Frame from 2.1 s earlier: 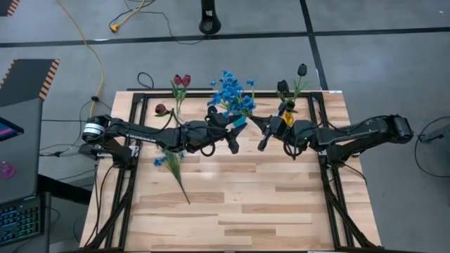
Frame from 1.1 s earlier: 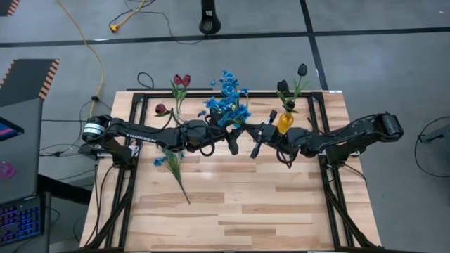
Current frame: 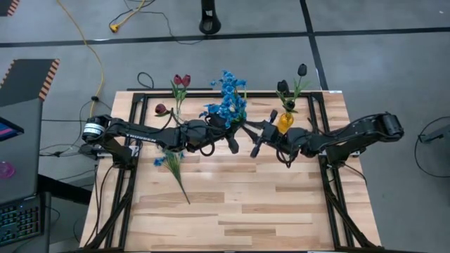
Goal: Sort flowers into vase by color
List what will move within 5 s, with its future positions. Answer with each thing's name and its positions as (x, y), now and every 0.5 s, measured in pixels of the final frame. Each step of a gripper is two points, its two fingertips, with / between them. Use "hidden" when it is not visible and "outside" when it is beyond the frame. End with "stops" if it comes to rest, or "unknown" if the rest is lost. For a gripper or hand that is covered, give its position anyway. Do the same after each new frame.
blue flower bunch: (229, 114) (230, 112) (236, 112) (234, 109) (234, 107) (232, 105) (232, 104) (232, 103) (234, 104) (235, 107) (234, 108)
robot's left gripper: (244, 118)/(245, 120) (241, 115)/(242, 116) (245, 112)/(246, 113) (241, 108)/(242, 108) (241, 104)/(242, 105) (238, 105)/(239, 106) (239, 106)/(240, 107) (237, 105)/(242, 110) (234, 104)/(241, 112) (230, 104)/(237, 113) (222, 104)/(229, 113)
robot's right gripper: (241, 125)/(243, 121) (254, 125)/(259, 117) stops

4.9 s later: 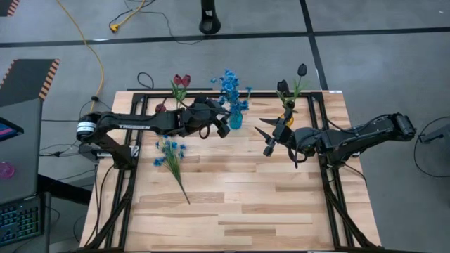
blue flower bunch: (173, 162) (173, 162) (173, 162) (173, 162) (173, 162) (173, 162) (173, 162) (178, 160) (184, 159) (194, 156) (204, 153)
robot's left gripper: (224, 104)/(231, 113) (214, 116)/(220, 126) (196, 150)/(202, 158) (177, 166)/(187, 170) (172, 177)/(182, 180) (172, 175)/(183, 177) (171, 174)/(181, 175) (178, 175)/(182, 175) (180, 173)/(180, 173) (187, 168)/(187, 168) (195, 172)/(195, 172)

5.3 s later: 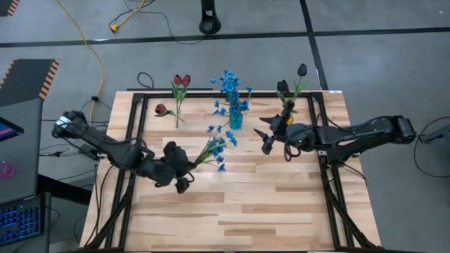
blue flower bunch: (210, 153) (210, 137) (210, 122) (210, 116) (211, 116) (212, 116) (212, 116) (213, 117) (212, 115) (203, 108) (184, 101)
robot's left gripper: (196, 165)/(196, 165) (204, 146)/(204, 146) (218, 127)/(218, 127) (216, 116)/(216, 116) (216, 118)/(216, 118) (216, 119)/(216, 119) (216, 120)/(216, 120) (216, 120)/(216, 120) (216, 119)/(216, 119) (212, 106)/(212, 106) (196, 110)/(196, 110)
robot's right gripper: (254, 129)/(260, 119) (242, 135)/(248, 125) (240, 130)/(246, 121) (237, 124)/(244, 116) (233, 120)/(241, 113) (230, 117)/(238, 110) (230, 114)/(238, 108) (231, 113)/(237, 109) stops

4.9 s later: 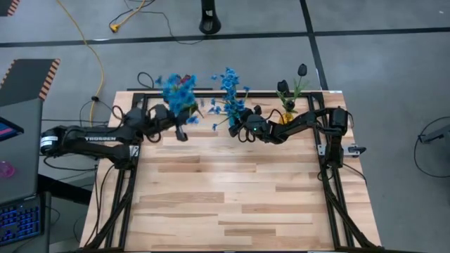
blue flower bunch: (182, 98) (194, 114) (206, 127) (218, 123) (220, 118) (223, 118) (229, 116) (230, 113) stops
robot's left gripper: (198, 106)/(198, 106) (199, 124)/(199, 124) (213, 128)/(213, 128) (226, 121)/(226, 121) (226, 114)/(226, 114) (227, 116)/(227, 116) (233, 111)/(233, 111) stops

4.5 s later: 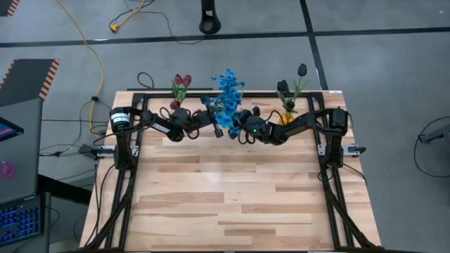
blue flower bunch: (228, 111) (228, 110) (227, 110) (228, 110) (230, 110) (232, 111) (234, 113) (236, 114) stops
robot's left gripper: (231, 107)/(231, 107) (233, 110)/(233, 110) (232, 109)/(232, 109) (231, 107)/(231, 107) (232, 112)/(232, 112) (233, 113)/(233, 114) (232, 113)/(235, 118) (227, 112)/(229, 118) (224, 117)/(226, 124) (219, 120)/(221, 127) (214, 120)/(215, 127)

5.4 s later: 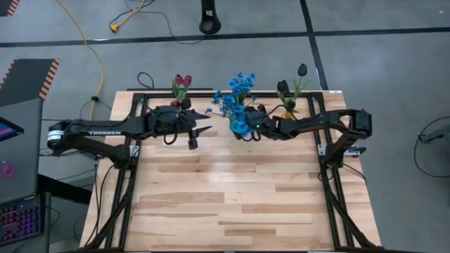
robot's left gripper: (210, 118)/(212, 125) (196, 115)/(198, 123) (184, 111)/(186, 119) (166, 115)/(167, 123) (173, 130)/(173, 131) (171, 135)/(171, 135) (172, 137)/(172, 137) (175, 137)/(175, 137) stops
robot's right gripper: (233, 119)/(240, 113) (242, 122)/(249, 115) (253, 121)/(259, 113) (274, 122)/(276, 116) (274, 135)/(274, 135) (278, 141)/(278, 140) stops

